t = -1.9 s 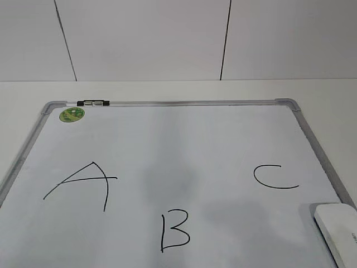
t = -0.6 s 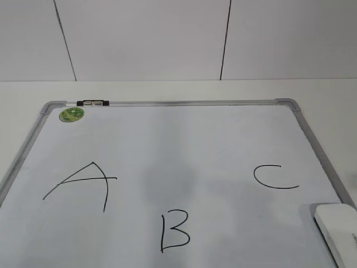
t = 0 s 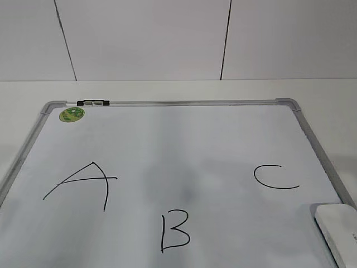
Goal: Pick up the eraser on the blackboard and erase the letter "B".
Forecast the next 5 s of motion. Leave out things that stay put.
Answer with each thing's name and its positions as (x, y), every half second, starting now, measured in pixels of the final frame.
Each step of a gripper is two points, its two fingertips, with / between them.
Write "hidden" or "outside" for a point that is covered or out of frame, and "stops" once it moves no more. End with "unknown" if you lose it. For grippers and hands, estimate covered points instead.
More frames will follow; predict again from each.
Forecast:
robot's left gripper: outside outside outside/(5, 144) (9, 147)/(23, 148) (11, 164)/(24, 164) (16, 166)/(29, 167) (23, 167)/(25, 167) stops
robot's right gripper: outside (217, 70)/outside outside (354, 254)/outside (356, 253)/outside outside outside outside outside outside (356, 246)/outside

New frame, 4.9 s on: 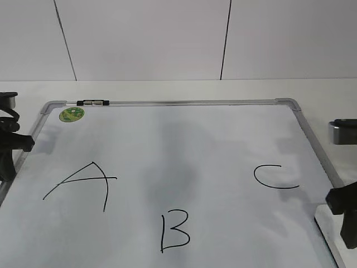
white board eraser: (350, 242) (350, 242) (350, 242) (350, 242) (350, 242) (350, 242) (350, 242) (351, 241) (354, 236) (342, 229) (293, 213)
robot's right gripper: (349, 246)/outside outside (356, 243)/outside (349, 245)/outside (341, 251)/outside (333, 256)/outside (334, 254)/outside (335, 260)/outside (337, 259)/outside (339, 246)/outside (267, 208)/(303, 202)

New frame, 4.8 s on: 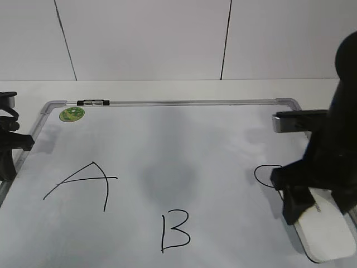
white board eraser: (316, 221) (243, 194) (221, 216) (205, 221) (146, 253) (164, 224) (210, 179) (163, 224) (156, 227) (183, 185) (220, 142)
robot's right gripper: (297, 228)/(334, 222) (219, 198)/(251, 189) (200, 225)/(231, 212) (182, 232)/(213, 215) outside/(155, 248) (144, 236)/(176, 218) (198, 181)/(226, 172) (153, 220)/(183, 202) (121, 261)/(154, 235) (175, 191)/(203, 180) (187, 139)/(214, 136)

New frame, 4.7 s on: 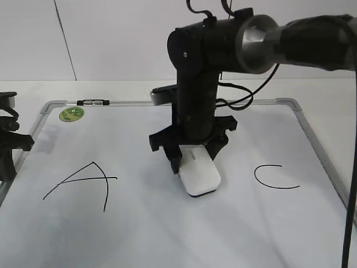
white board eraser: (195, 165) (234, 129) (275, 123) (315, 140) (312, 146) (314, 150) (317, 149) (315, 150) (313, 152) (310, 155) (310, 155)
robot's right gripper: (177, 171)/(204, 163) (205, 122)/(232, 121) (270, 132)/(301, 133) (294, 143)/(326, 141) (293, 148)/(323, 148) (295, 153)/(325, 152) (297, 153)/(327, 151) (294, 153)/(324, 152) (296, 153)/(326, 151) (291, 153)/(326, 152) (291, 125)/(324, 124)

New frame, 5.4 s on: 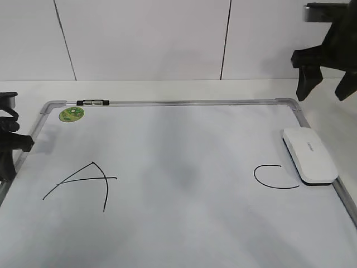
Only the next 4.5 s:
robot's left gripper: (22, 168)/(26, 168) (16, 161)/(32, 161) outside/(11, 141) outside outside stops
robot's right gripper: (301, 98)/(336, 97) (311, 80)/(348, 79) (341, 63)/outside outside outside stops

